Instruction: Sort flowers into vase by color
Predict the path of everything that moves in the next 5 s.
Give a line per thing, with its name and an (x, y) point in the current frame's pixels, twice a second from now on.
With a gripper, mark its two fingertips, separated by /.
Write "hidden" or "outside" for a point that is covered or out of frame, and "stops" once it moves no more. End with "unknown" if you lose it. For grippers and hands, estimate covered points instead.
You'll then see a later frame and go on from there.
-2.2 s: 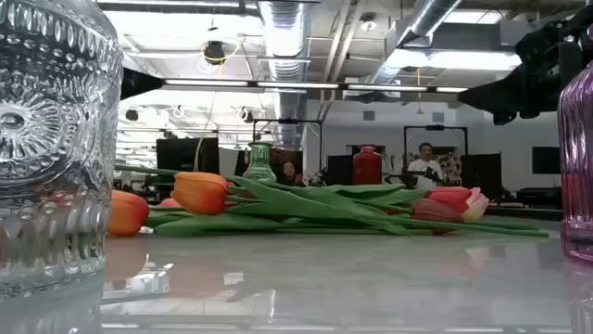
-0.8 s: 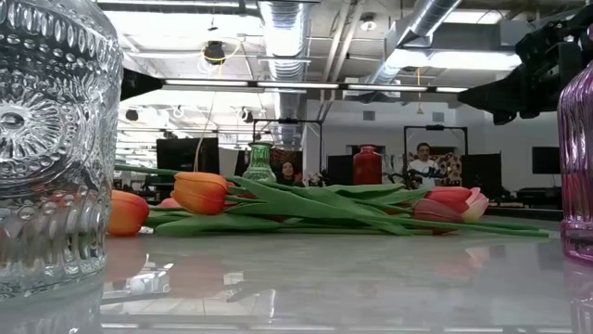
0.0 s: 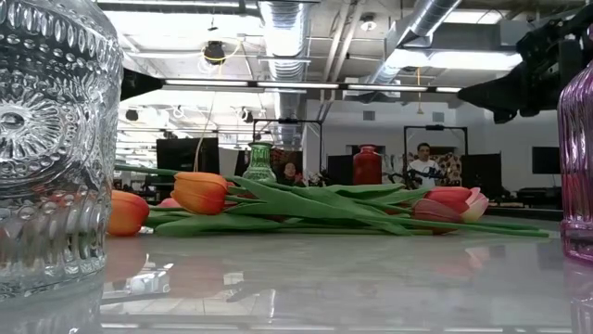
orange tulip: (283, 200) (283, 200) (283, 200) (283, 200) (283, 200) (283, 200) (283, 200) (280, 197) (270, 182) (243, 125) (240, 59)
robot's right gripper: (458, 91)/(457, 92) (460, 64)/(457, 70) (464, 40)/(454, 56) (431, 46)/(420, 61) (419, 113)/(409, 121) (429, 174)/(418, 176) (438, 202)/(427, 201) (434, 201)/(430, 201) (416, 182)/(416, 182) (376, 125)/(376, 125) (335, 88)/(335, 89)

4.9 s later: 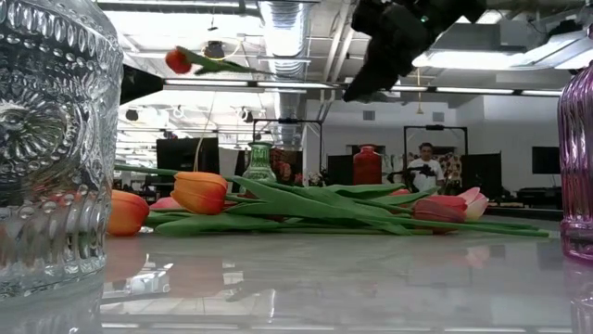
orange tulip: (233, 69) (267, 20) (258, 17) (248, 15) (246, 9) (246, 9) (228, 14) (232, 21) (236, 28) (245, 50) (251, 69)
robot's left gripper: (161, 88)/(160, 84) (160, 57)/(157, 47) (173, 27)/(171, 18) (220, 9)/(221, 1) outside outside (244, 26)/(244, 26) (248, 45)/(248, 45) (248, 49)/(248, 49) (258, 77)/(258, 77) (258, 97)/(261, 96)
robot's right gripper: (343, 95)/(343, 96) (314, 56)/(314, 56) (304, 40)/(305, 41) (285, 56)/(285, 57) (283, 53)/(284, 53) (283, 53)/(284, 54) (302, 76)/(305, 79) (311, 82)/(313, 85) stops

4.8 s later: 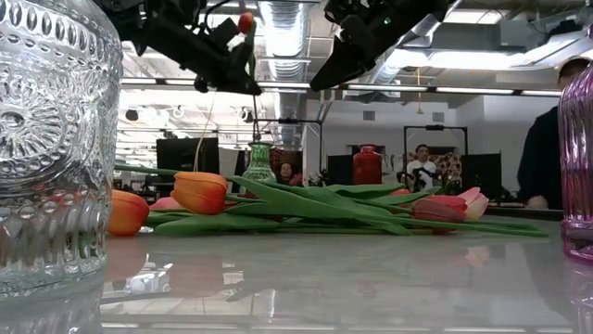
orange tulip: (251, 65) (250, 74) (249, 83) (248, 93) stops
red tulip: (378, 206) (378, 206) (378, 206) (378, 206) (378, 206) (378, 206) (378, 206) (378, 206) (378, 206) (375, 202) (387, 149)
robot's left gripper: (259, 94)/(260, 94) (249, 88)/(256, 88) (220, 84)/(226, 84) (207, 109)/(205, 102) (219, 120)/(214, 112) (232, 108)/(229, 102) (254, 165)/(250, 166) (253, 193)/(249, 197) (245, 202)/(242, 204) (244, 203)/(244, 203) (288, 155)/(288, 155)
robot's right gripper: (313, 85)/(316, 88) (314, 86)/(316, 88) (315, 87)/(317, 90) (324, 90)/(325, 95) (330, 96)/(330, 102) (327, 154)/(326, 155) (326, 151)/(325, 153) (326, 152)/(325, 153) (326, 152)/(325, 153) (337, 129)/(335, 133) (357, 34)/(356, 50)

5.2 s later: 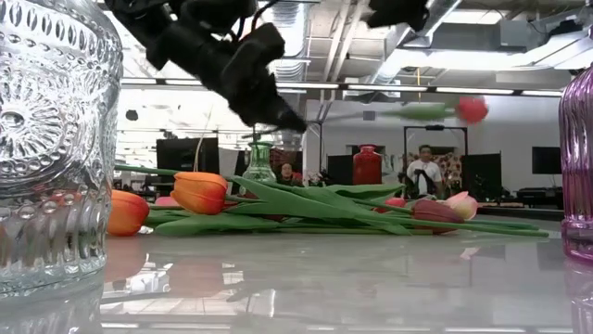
red tulip: (397, 115) (377, 71) (371, 36) (366, 19) (367, 15) (368, 12) (369, 10) (368, 9) (377, 12) (393, 19) (393, 30)
robot's left gripper: (308, 128)/(308, 128) (323, 96)/(323, 96) (328, 66)/(328, 66) (334, 50)/(334, 50) (336, 45)/(336, 45) (337, 45)/(337, 45) (336, 46)/(336, 46) (334, 48)/(337, 43) (287, 62)/(288, 54) (277, 115)/(276, 110) (302, 153)/(304, 151)
robot's right gripper: (376, 5)/(375, 23) (426, 3)/(427, 16) (421, 44)/(424, 58) (378, 14)/(383, 29) outside/(367, 13) outside/(368, 11) (366, 2)/(366, 3) (366, 2)/(366, 3) (372, 17)/(373, 18) (379, 39)/(380, 40) (385, 54)/(386, 54)

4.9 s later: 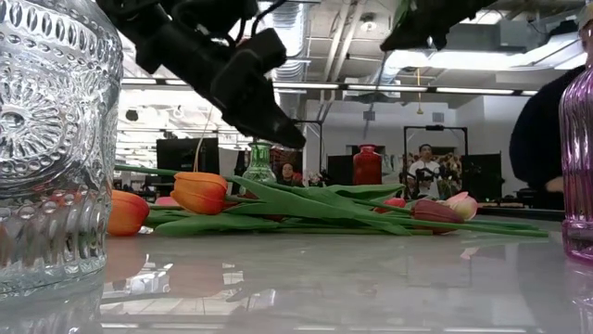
red tulip: (393, 28) (394, 37) (383, 54) (377, 69) (370, 81) (366, 85) stops
robot's left gripper: (303, 149)/(305, 147) (305, 148)/(307, 145) (306, 148)/(308, 145) (305, 148)/(308, 145) (305, 148)/(308, 145) (306, 148)/(308, 144) (306, 148)/(308, 144) (305, 148)/(308, 144) (306, 147)/(309, 143) (309, 144)/(311, 140) (315, 135)/(319, 130)
robot's right gripper: (383, 49)/(384, 50) (384, 55)/(384, 56) (372, 82)/(373, 82) (371, 86)/(372, 87) (377, 95)/(380, 96) (376, 95)/(383, 97) (409, 103)/(415, 105) (430, 101)/(434, 104) (422, 88)/(422, 96) (410, 108)/(411, 116) (402, 106)/(405, 115)

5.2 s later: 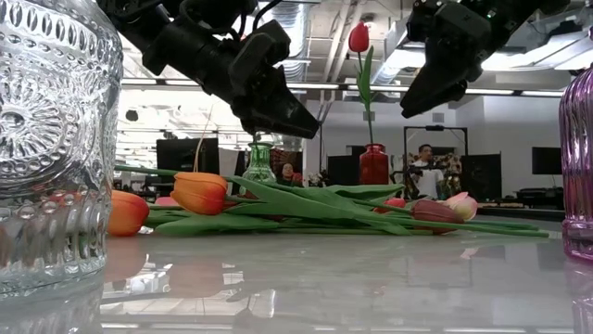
red tulip: (321, 208) (321, 208) (321, 208) (321, 208) (321, 205) (340, 183) (334, 134) (320, 79) (325, 55) (330, 31) (345, 19)
robot's left gripper: (315, 136)/(319, 130) (313, 137)/(318, 131) (322, 170)/(328, 166) (326, 212)/(334, 214) (320, 220)/(323, 220) (339, 189)/(339, 189) (338, 151)/(338, 151) (329, 77)/(329, 77) (344, 29)/(344, 28) (345, 25)/(346, 24) (344, 26)/(346, 24)
robot's right gripper: (402, 106)/(404, 115) (401, 105)/(404, 115) (400, 103)/(402, 113) (398, 101)/(401, 111) (398, 102)/(401, 112) (398, 102)/(401, 112) (398, 91)/(400, 102) (406, 48)/(407, 67) (357, 5)/(362, 27) (343, 4)/(348, 23) (345, 13)/(346, 15)

